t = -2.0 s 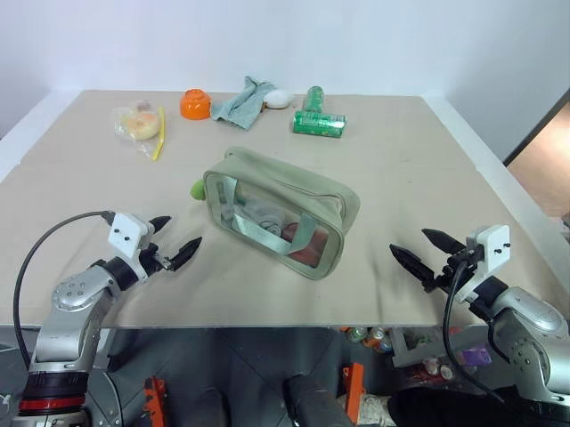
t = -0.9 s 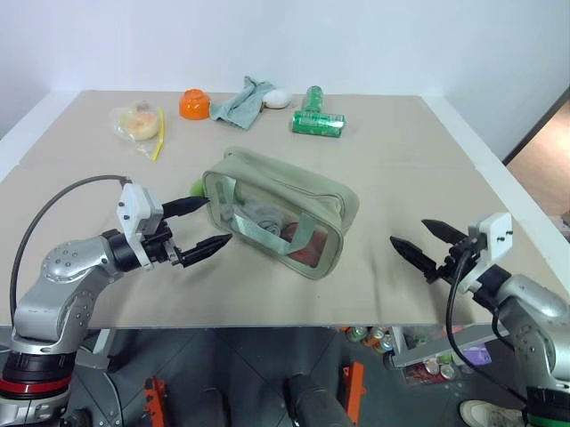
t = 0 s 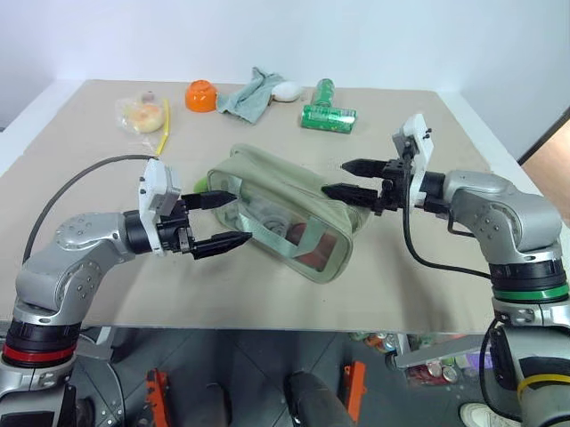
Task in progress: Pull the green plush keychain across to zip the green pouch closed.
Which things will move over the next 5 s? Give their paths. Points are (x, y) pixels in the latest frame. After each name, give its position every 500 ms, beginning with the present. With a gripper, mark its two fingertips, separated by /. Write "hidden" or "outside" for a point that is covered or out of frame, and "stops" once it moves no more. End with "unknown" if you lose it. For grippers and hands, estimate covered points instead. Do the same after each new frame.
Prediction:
green pouch with clear window: (289, 213) (289, 210) (289, 208) (293, 203) (296, 197) (297, 195) stops
green plush keychain: (206, 187) (208, 185) (208, 186) (212, 186) (216, 187) (217, 189) (217, 194) (216, 195) (217, 193) (218, 204) (219, 207)
left gripper: (237, 197)/(253, 234) (236, 197)/(254, 234) (237, 190)/(256, 229) (236, 191)/(256, 230) (235, 193)/(256, 231) (239, 189)/(260, 229) (246, 186)/(265, 229) (248, 185)/(266, 227) (247, 184)/(266, 225) (212, 180)/(239, 206) (197, 194)/(226, 205)
right gripper: (341, 165)/(321, 189) (341, 181)/(330, 196) (348, 179)/(334, 190) (342, 167)/(332, 180) (336, 155)/(330, 170) (346, 145)/(335, 169) (368, 161)/(343, 191) (371, 179)/(350, 199) (371, 195)/(358, 203) (374, 183)/(363, 191) (373, 177)/(362, 186)

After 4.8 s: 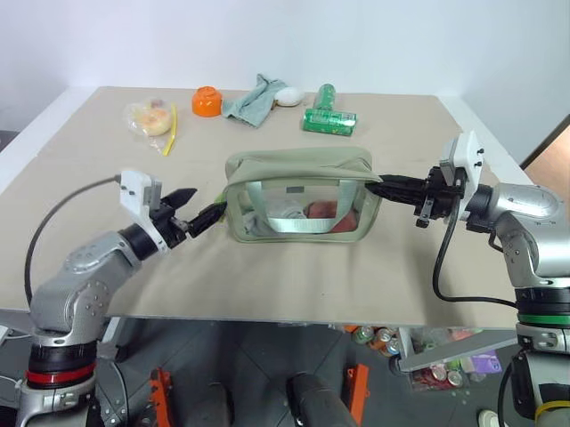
green plush keychain: (220, 207) (217, 205) (215, 202) (215, 196) (215, 189) (244, 152) (271, 142) (267, 143) (246, 144) (239, 149) (239, 150)
left gripper: (197, 189)/(227, 203) (196, 200)/(223, 209) (197, 201)/(218, 207) (203, 194)/(214, 198) (208, 187)/(210, 189) (237, 157)/(239, 161) (268, 152)/(270, 156) (266, 155)/(279, 179) (247, 171)/(264, 205) (219, 155)/(244, 182) (216, 174)/(242, 195)
right gripper: (374, 176)/(364, 185) (370, 179)/(360, 188) (371, 184)/(360, 193) (372, 187)/(361, 195) stops

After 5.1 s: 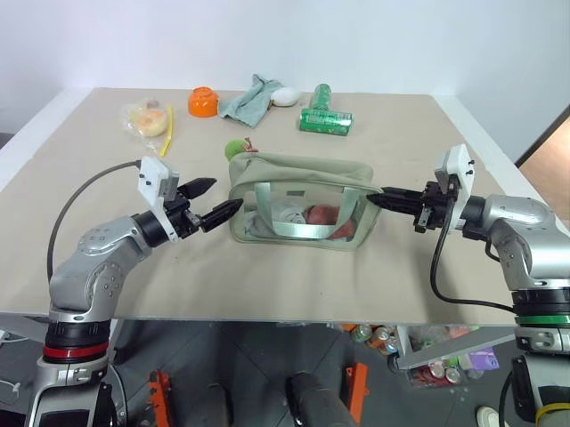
green pouch with clear window: (305, 201) (306, 201) (308, 201) (319, 206) (319, 210) (318, 214) (318, 218) (317, 219) (319, 210) (319, 198) (312, 188)
green plush keychain: (239, 150) (240, 149) (240, 156) (249, 164) (250, 173) (250, 182) (251, 192) (251, 193) (264, 143) (306, 105) (388, 111)
left gripper: (216, 180)/(243, 200) (235, 181)/(261, 205) (247, 191)/(249, 194) (256, 203)/(257, 206) (257, 204)/(259, 207) (259, 206)/(261, 209) (260, 207)/(262, 211) (260, 206)/(262, 210) (259, 199)/(261, 202) (258, 190)/(260, 192) (254, 188)/(256, 191)
right gripper: (377, 188)/(366, 197) (376, 180)/(358, 214) (379, 156)/(361, 192) (276, 98)/(255, 132) (272, 126)/(262, 152) (267, 154)/(270, 173) (259, 185)/(273, 192) (264, 188)/(270, 192) (278, 143)/(278, 151) (319, 110)/(316, 120) (395, 119)/(390, 126)

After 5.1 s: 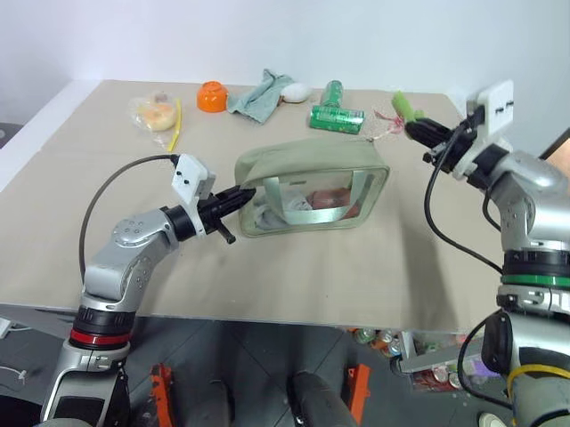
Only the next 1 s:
green plush keychain: (404, 112) (406, 165) (400, 179)
right gripper: (410, 121)/(404, 127) (409, 171)/(404, 175) (412, 184)/(396, 186)

